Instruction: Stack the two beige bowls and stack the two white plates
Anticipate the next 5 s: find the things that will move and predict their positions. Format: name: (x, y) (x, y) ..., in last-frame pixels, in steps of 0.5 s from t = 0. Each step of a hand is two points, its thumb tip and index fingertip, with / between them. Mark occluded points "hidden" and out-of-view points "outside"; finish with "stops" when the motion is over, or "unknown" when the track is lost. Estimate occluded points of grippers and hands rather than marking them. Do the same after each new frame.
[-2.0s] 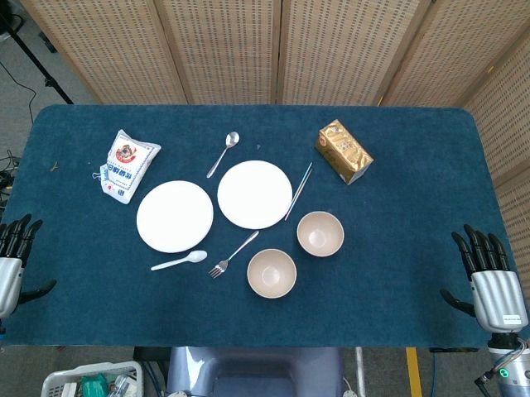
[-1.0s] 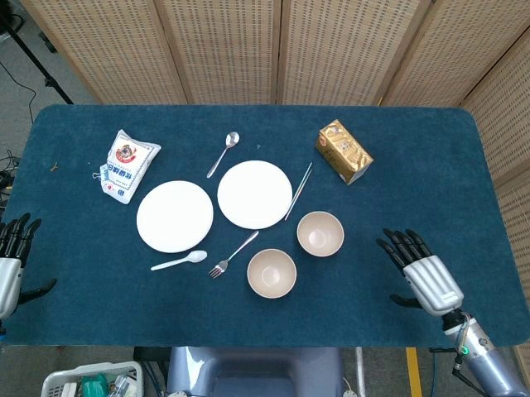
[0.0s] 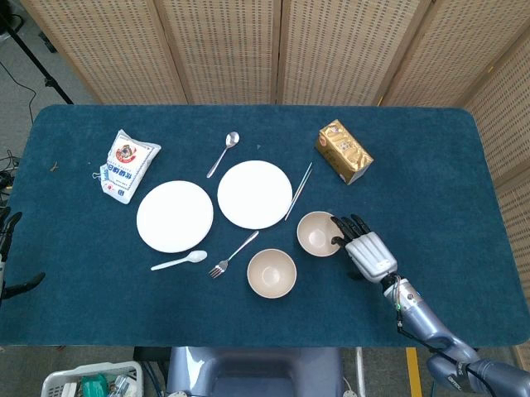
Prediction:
beige bowl: (320, 234) (335, 238) (316, 240) (275, 256) (265, 269) (267, 269) (269, 271) stops
right robot hand: (348, 274)/(332, 242) (344, 264)/(342, 256) (328, 265)/(327, 258) (290, 277)/(287, 271) (276, 285)/(270, 275) (274, 285)/(259, 270) (274, 287)/(248, 265) (277, 292)/(254, 277) (285, 297)/(272, 291) (285, 300)/(272, 296) (285, 298)/(270, 291)

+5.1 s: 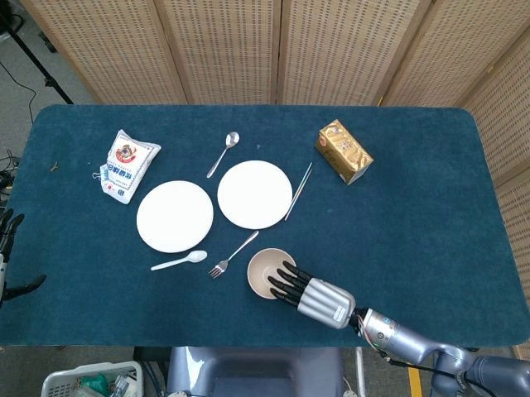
white plate: (255, 194) (255, 194) (255, 194) (255, 194) (255, 194) (255, 194) (256, 193) (255, 189) (242, 182) (204, 189) (169, 202)
left robot hand: (46, 276)/(24, 215) (50, 275)/(30, 213) (77, 266)/(69, 205) (132, 252)/(139, 194) (191, 240)/(207, 190) (231, 236)/(250, 192) (246, 230)/(260, 201) (249, 221)/(255, 209) (232, 204)/(237, 193) (187, 193)/(192, 188) (147, 208)/(152, 203)
right robot hand: (285, 298)/(270, 289) (325, 274)/(301, 246) (399, 256)/(381, 206) (435, 276)/(435, 219) (440, 285)/(447, 226) (449, 280)/(460, 223) (451, 279)/(464, 221) (450, 280)/(463, 221) (447, 281)/(459, 222) (442, 282)/(452, 223) (438, 285)/(446, 226)

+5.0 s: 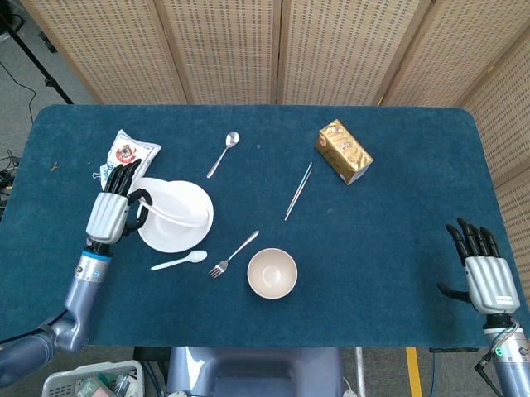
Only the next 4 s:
white plate: (169, 202) (166, 208) (163, 216) (164, 218) (166, 216) (175, 213) stops
left robot hand: (147, 208)/(152, 203) (132, 226)/(138, 189) (127, 246)/(134, 199) (124, 251)/(135, 199) (127, 243)/(141, 193) (139, 233)/(159, 184) (143, 237)/(161, 187) (140, 246)/(154, 193) (123, 252)/(132, 196)

